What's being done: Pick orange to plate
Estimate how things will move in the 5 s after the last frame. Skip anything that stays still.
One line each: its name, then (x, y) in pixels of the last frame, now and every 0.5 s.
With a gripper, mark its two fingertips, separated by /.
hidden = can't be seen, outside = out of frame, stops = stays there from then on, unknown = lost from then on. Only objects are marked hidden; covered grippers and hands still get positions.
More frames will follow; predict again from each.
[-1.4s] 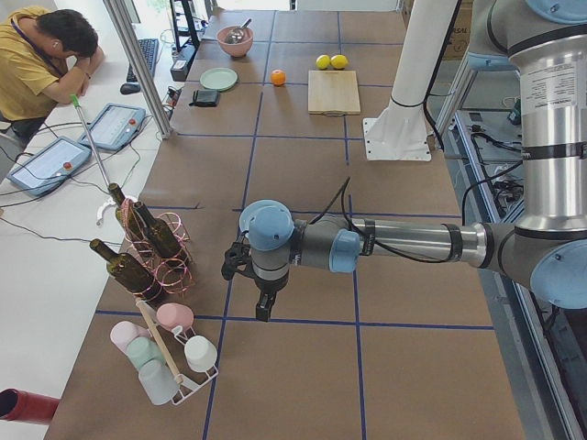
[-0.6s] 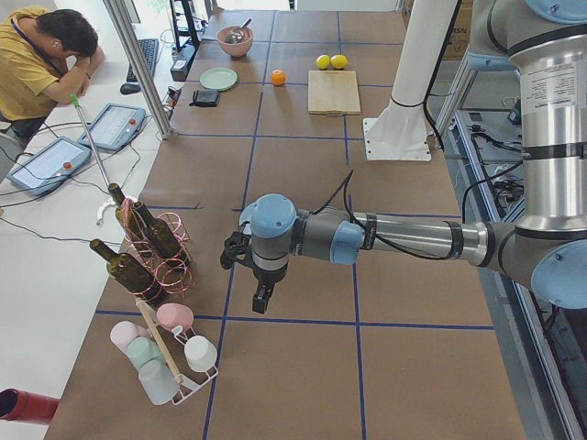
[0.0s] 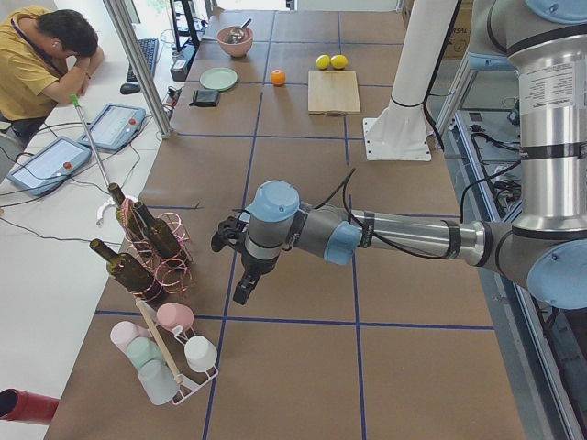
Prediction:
light blue plate: (262, 223) (262, 223) (262, 223) (262, 222) (262, 220) (262, 216) (260, 198) (259, 168) (259, 135) (264, 135) (269, 135)
robot's left gripper: (244, 302)/(260, 275) (212, 264)/(235, 243) (248, 240)/(264, 217) (264, 238)/(267, 224) (258, 247)/(259, 236) (257, 244)/(258, 239) (258, 227)/(258, 226) (247, 175)/(247, 174) (254, 150)/(255, 149) (265, 148)/(265, 148) (264, 148)/(266, 144)
robot's right gripper: (287, 9)/(284, 2) (281, 13)/(276, 6) stops

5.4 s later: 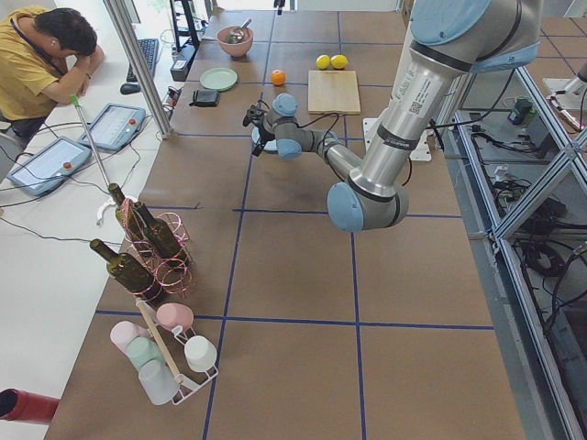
orange: (278, 77) (278, 77) (278, 77) (278, 77) (278, 77) (278, 77) (278, 77) (278, 77) (277, 82) (276, 101) (274, 119)
robot's left gripper: (255, 154)/(263, 138) (232, 170)/(247, 155) (230, 249)/(241, 223) (250, 309)/(263, 280) (257, 320)/(272, 290) stops
robot's right gripper: (278, 16)/(274, 9) (275, 25)/(271, 20) (271, 36)/(267, 31) (272, 41)/(268, 36) (275, 59)/(271, 52) (274, 78)/(271, 69) (275, 81)/(271, 71) (275, 85)/(272, 74) (275, 87)/(272, 78) (266, 96)/(265, 87) (266, 124)/(267, 113)

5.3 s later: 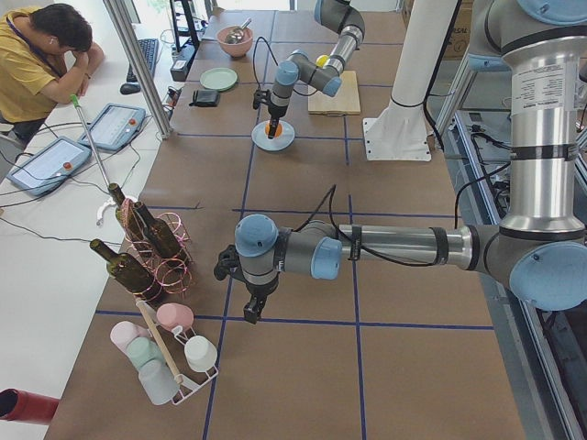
robot's left gripper: (257, 317)/(272, 288) (257, 317)/(272, 288) (256, 316)/(271, 288) (259, 320)/(274, 290) (263, 320)/(276, 290) (263, 328)/(272, 295) stops
robot's right gripper: (268, 138)/(270, 126) (269, 140)/(271, 128) (268, 141)/(271, 126) (258, 120)/(260, 106) (255, 58)/(253, 46) (262, 24)/(256, 14) (284, 13)/(280, 4) (297, 10)/(295, 2) stops

